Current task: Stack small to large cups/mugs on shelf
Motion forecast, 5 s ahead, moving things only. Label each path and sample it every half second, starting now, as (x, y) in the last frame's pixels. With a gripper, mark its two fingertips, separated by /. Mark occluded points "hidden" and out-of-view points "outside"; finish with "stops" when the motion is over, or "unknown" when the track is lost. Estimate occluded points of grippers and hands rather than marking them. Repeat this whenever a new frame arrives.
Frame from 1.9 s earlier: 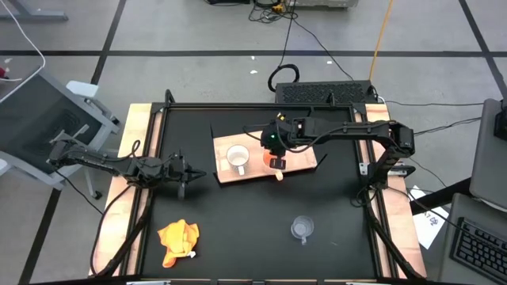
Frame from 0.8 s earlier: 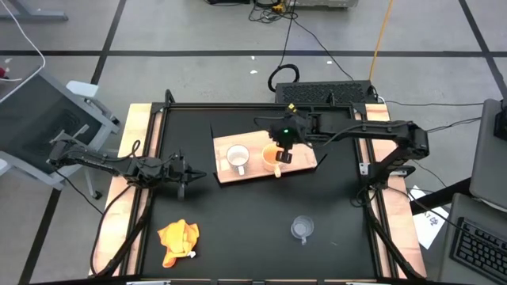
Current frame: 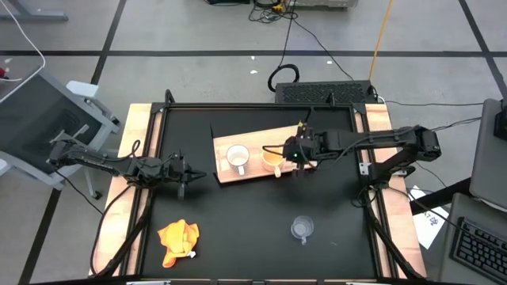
right gripper: (292, 154)/(293, 162) (289, 165)/(289, 168) (285, 170)/(285, 172) (282, 171)/(282, 174) (280, 172)/(280, 174) (279, 172)/(279, 174) (278, 172)/(278, 174) (282, 175)/(282, 178) (290, 184)/(291, 187) (303, 196)/(303, 198) (312, 205)/(313, 207)

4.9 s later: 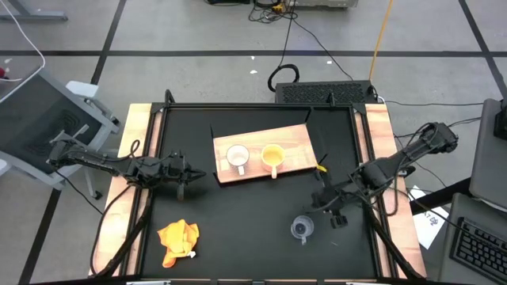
right gripper: (311, 205)/(312, 207) (316, 203)/(317, 204) (320, 200)/(321, 202) (321, 201)/(322, 202) (323, 201)/(324, 203) (323, 200)/(326, 204) (323, 198)/(331, 206) (321, 198)/(329, 206) (314, 203)/(321, 213) (307, 208)/(314, 218) (305, 209)/(311, 220)

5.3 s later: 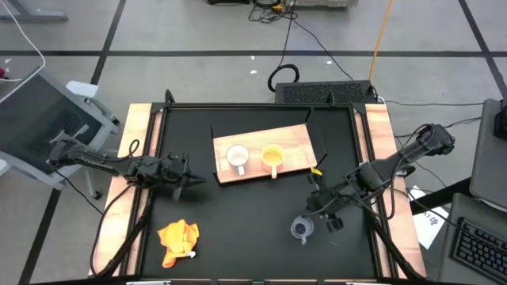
right gripper: (305, 209)/(311, 219) (310, 208)/(314, 215) (311, 209)/(315, 214) (313, 209)/(315, 213) (318, 210)/(320, 212) (324, 211)/(325, 213) (326, 215)/(327, 216) (325, 214)/(327, 216) (323, 211)/(328, 217) (316, 208)/(323, 218) (307, 206)/(315, 219)

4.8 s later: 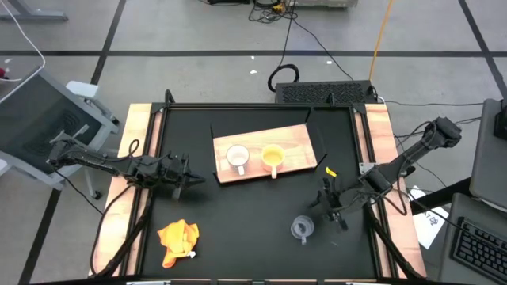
clear plastic cup: (302, 228) (302, 228) (302, 228) (302, 228) (302, 228) (302, 228) (302, 228) (304, 228) (304, 227) (292, 224) (277, 221)
right gripper: (308, 207)/(316, 219) (306, 206)/(313, 219) (303, 206)/(310, 219) (303, 207)/(310, 220) (302, 209)/(308, 222) (301, 212)/(307, 224) (302, 216)/(307, 224) (305, 219)/(307, 223) (303, 219)/(305, 222) (291, 215)/(293, 219) (277, 212)/(278, 215)

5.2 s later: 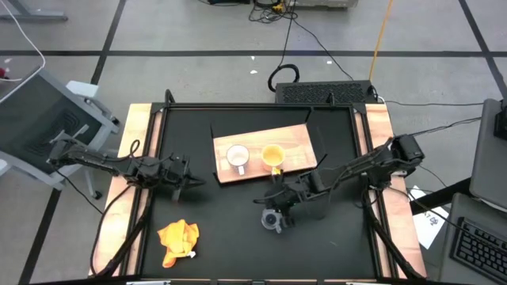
left gripper: (206, 182)/(206, 184) (204, 184)/(204, 186) (203, 187)/(203, 188) (203, 187)/(203, 188) (203, 187)/(203, 188) (203, 187)/(203, 188) (203, 187)/(203, 188) (203, 187)/(203, 188) (205, 185)/(205, 187) (220, 186)/(220, 191) (251, 192)/(249, 204)
right gripper: (271, 211)/(273, 214) (269, 209)/(271, 212) (268, 207)/(269, 210) (268, 208)/(270, 211) (268, 208)/(270, 214) (268, 204)/(273, 215) (280, 198)/(284, 210) (304, 192)/(308, 203) (315, 191)/(318, 199) (316, 193)/(317, 196) (313, 194)/(314, 196)

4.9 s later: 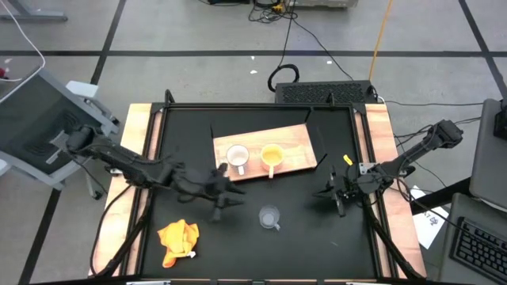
clear plastic cup: (269, 217) (269, 217) (269, 217) (269, 217) (269, 217) (268, 217) (267, 219) (273, 227) (277, 223) (283, 212) (296, 207)
left gripper: (246, 192)/(244, 203) (266, 192)/(263, 206) (270, 197)/(266, 210) (270, 199)/(267, 213) (269, 203)/(267, 211) (268, 206)/(267, 210) (266, 209)/(266, 213) (273, 217)/(271, 221) (277, 214)/(275, 218) (283, 203)/(281, 207) (296, 197)/(295, 201)

